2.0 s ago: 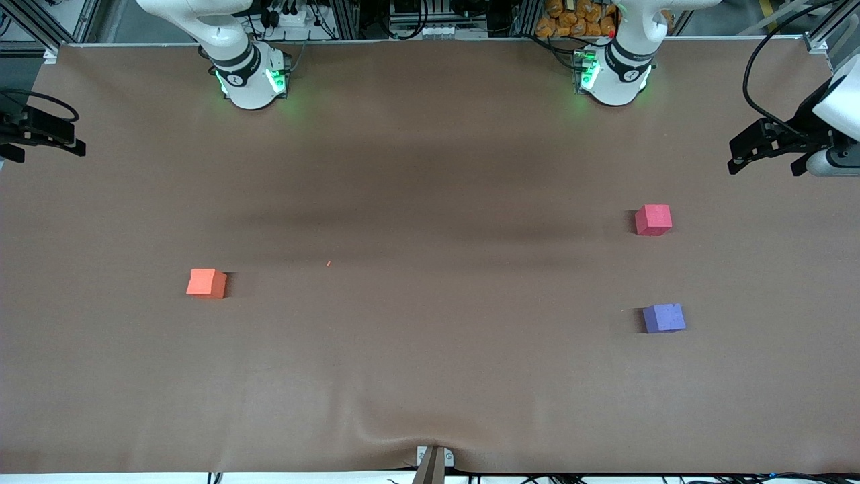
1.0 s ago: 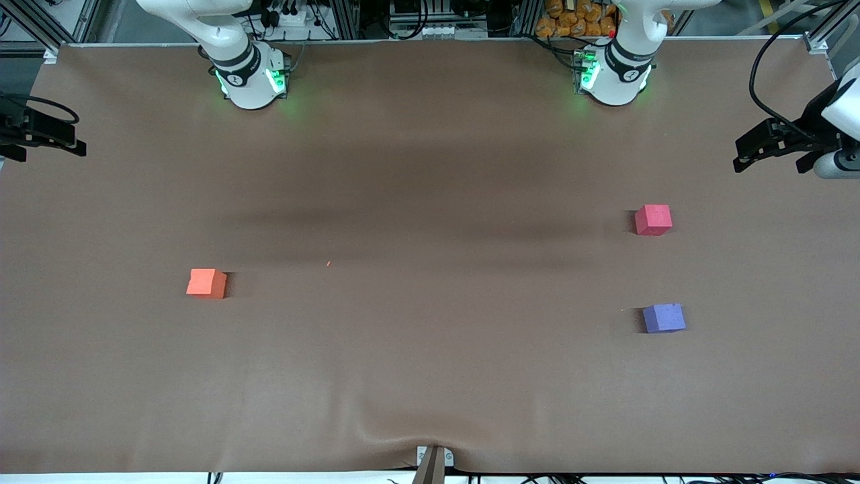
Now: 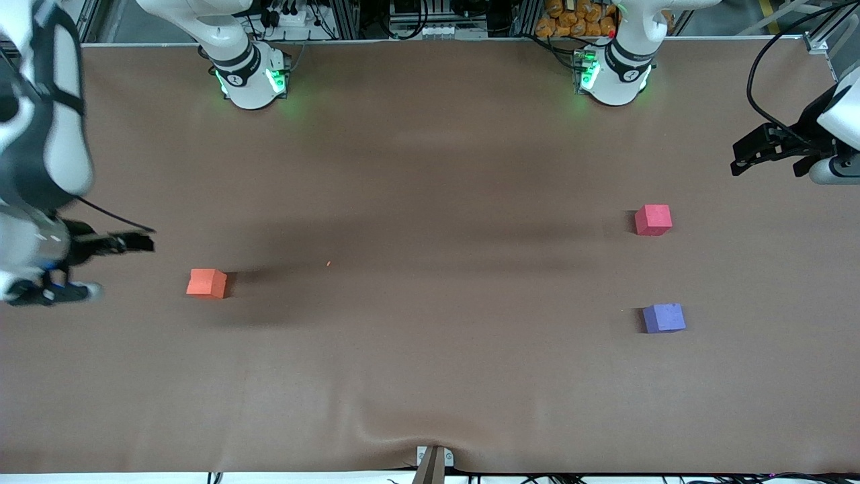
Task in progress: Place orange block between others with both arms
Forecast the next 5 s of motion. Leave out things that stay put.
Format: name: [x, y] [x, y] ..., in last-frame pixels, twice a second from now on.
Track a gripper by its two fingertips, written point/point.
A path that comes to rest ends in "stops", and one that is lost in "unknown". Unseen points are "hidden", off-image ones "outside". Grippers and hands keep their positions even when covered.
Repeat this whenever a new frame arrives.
orange block: [207, 284] [207, 284] [207, 284] [207, 284] [207, 284] [208, 287] [265, 293] [373, 259] [432, 251] [441, 251] [441, 251]
robot's left gripper: [735, 171]/[792, 171] [736, 173]/[793, 172] [732, 174]/[789, 174] [730, 175]/[786, 176] [729, 176]/[786, 176] [731, 176]/[787, 176] [731, 176]/[788, 176] [728, 176]/[785, 176] [713, 186]/[768, 187] [671, 206]/[722, 210] [553, 228]/[599, 226]
robot's right gripper: [103, 249]/[148, 245] [158, 279]/[195, 274] [172, 288]/[208, 283] [181, 288]/[216, 284] [188, 286]/[220, 283] [194, 289]/[213, 288] [258, 292]/[280, 291] [380, 247]/[400, 247] [420, 239]/[446, 238] [420, 247]/[456, 244] [322, 240]/[363, 243]

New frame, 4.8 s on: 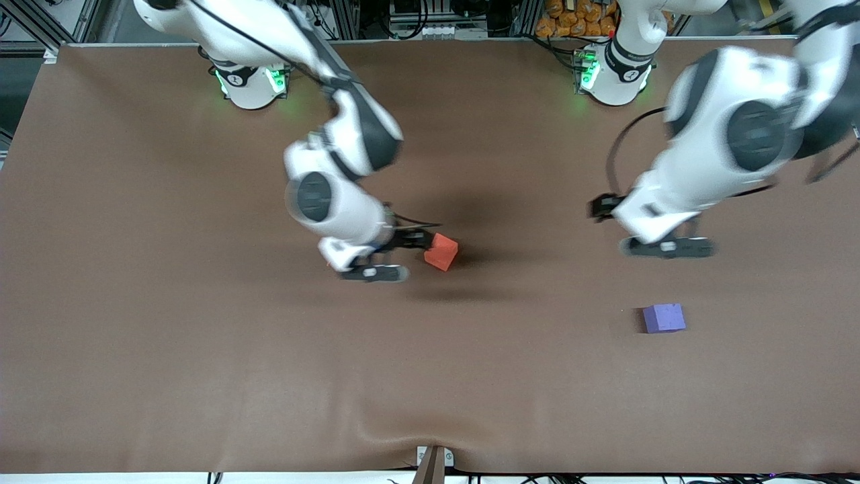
orange block: [441, 251] [441, 251] [441, 251] [441, 251] hidden [453, 274] [510, 277] [606, 269] [655, 267] [664, 271] [663, 272]
robot's left gripper: [597, 219]/[645, 220] [489, 243]/[529, 230] [432, 257]/[461, 234] [431, 257]/[451, 228] [431, 263]/[448, 234] [435, 270]/[445, 251] [493, 286]/[506, 267] [603, 275]/[624, 261] [658, 266]/[680, 258] [660, 272]/[680, 268] [656, 273]/[676, 271]
robot's right gripper: [386, 246]/[424, 246] [183, 206]/[228, 210] [50, 166]/[105, 162] stops

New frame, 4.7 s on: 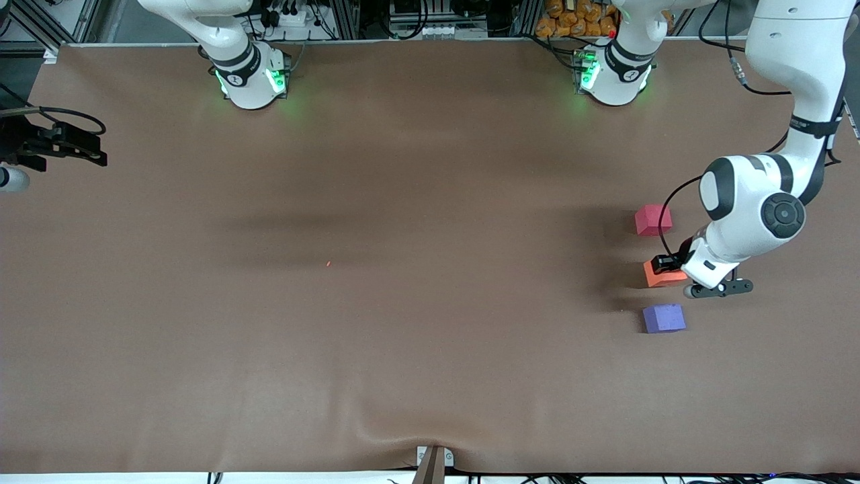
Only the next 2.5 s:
robot's left gripper: [657, 271]/[678, 268] [654, 273]/[674, 272] [653, 273]/[673, 272] [646, 274]/[678, 273] [669, 269]/[708, 265] [727, 220]/[778, 216]

